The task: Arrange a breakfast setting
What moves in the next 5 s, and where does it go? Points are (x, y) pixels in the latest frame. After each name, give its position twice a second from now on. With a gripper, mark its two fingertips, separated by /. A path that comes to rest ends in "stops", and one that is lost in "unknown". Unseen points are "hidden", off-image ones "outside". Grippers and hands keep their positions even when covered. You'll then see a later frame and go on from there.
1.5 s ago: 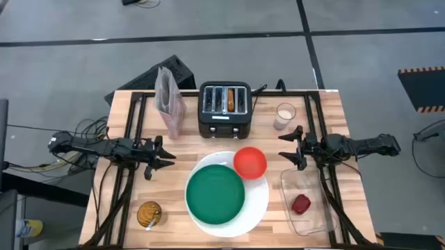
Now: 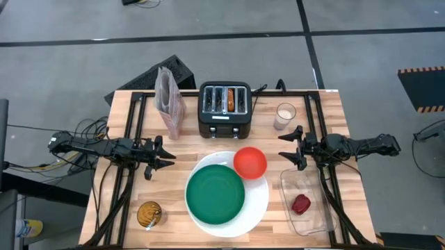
pink cereal bag: (170, 103) (170, 103) (170, 103) (170, 103) (170, 103) (170, 103) (170, 103) (171, 101) (173, 98) (174, 96) (176, 94)
robot's left gripper: (176, 159)/(174, 163) (176, 154)/(175, 159) (175, 145)/(175, 149) (167, 131)/(171, 137) (161, 128)/(171, 135) (162, 130)/(174, 136) (166, 128)/(179, 133) (170, 125)/(183, 128) (172, 121)/(186, 124) (178, 119)/(188, 121) (182, 118)/(188, 120)

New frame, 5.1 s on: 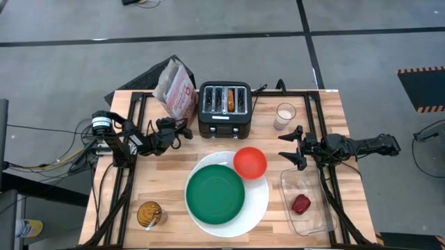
pink cereal bag: (176, 94) (175, 92) (174, 91) (173, 91) (173, 91) (171, 92) (181, 86) (180, 85) (175, 85) (170, 85) (178, 94)
robot's left gripper: (183, 118)/(188, 120) (180, 117)/(185, 119) (169, 118)/(174, 120) (170, 117)/(175, 119) (172, 113)/(178, 115) (175, 111)/(185, 115) (182, 104)/(192, 108) (187, 104)/(194, 106) (185, 105)/(189, 107) (170, 107)/(175, 109) (159, 105)/(163, 109)

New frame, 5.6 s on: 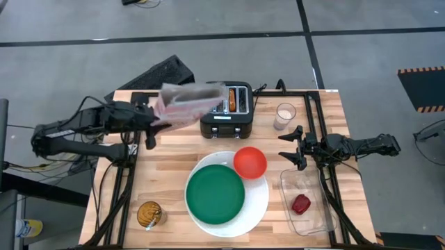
pink cereal bag: (186, 106) (198, 119) (209, 133) (217, 145) (214, 146) (212, 147) (211, 147) (212, 144) (213, 140) stops
robot's left gripper: (170, 117)/(171, 124) (184, 129)/(184, 136) (187, 130)/(186, 136) (192, 135)/(190, 141) (193, 138)/(190, 143) (195, 134)/(193, 138) (195, 134)/(192, 138) (197, 130)/(194, 134) (200, 127)/(196, 130) stops

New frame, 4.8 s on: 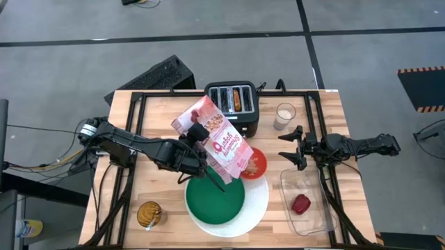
pink cereal bag: (212, 138) (212, 138) (212, 138) (212, 138) (213, 138) (213, 137) (212, 139) (209, 141) (206, 142) (205, 138) (200, 116)
robot's left gripper: (200, 125)/(197, 128) (200, 125)/(197, 128) (200, 125)/(197, 128) (201, 125)/(197, 128) (202, 125)/(198, 127) (202, 125)/(198, 128) (199, 128)/(195, 131) (194, 130)/(191, 133) (189, 132)/(187, 137) (186, 133)/(186, 138) (177, 123)/(180, 128)

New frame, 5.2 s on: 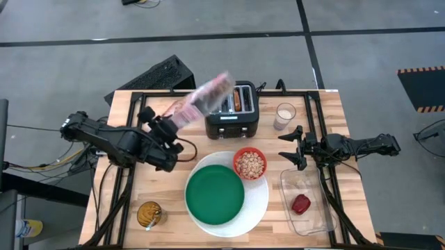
pink cereal bag: (197, 105) (179, 92) (169, 94) (162, 100) (160, 103) stops
robot's left gripper: (173, 116)/(177, 122) (169, 110)/(175, 113) (169, 115)/(175, 117) (166, 119)/(171, 120) (164, 123)/(171, 123) (165, 128)/(178, 131) (163, 137)/(174, 142) (169, 154)/(171, 163) (164, 173)/(154, 185) (160, 187)/(144, 201) (157, 205)/(139, 219)

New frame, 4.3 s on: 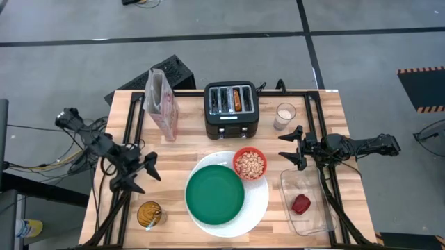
metal spoon: (153, 222) (153, 222) (153, 222) (153, 222) (153, 222) (153, 222) (153, 222) (152, 222) (148, 221) (145, 216) (146, 209)
robot's left gripper: (160, 181)/(145, 193) (160, 199)/(143, 214) (150, 219)/(132, 232) (154, 226)/(136, 239) (161, 226)/(145, 239) (158, 230)/(147, 238) (155, 232)/(148, 237) (153, 234)/(150, 236) (152, 233)/(150, 234) (144, 223)/(141, 225) (136, 213)/(133, 215)

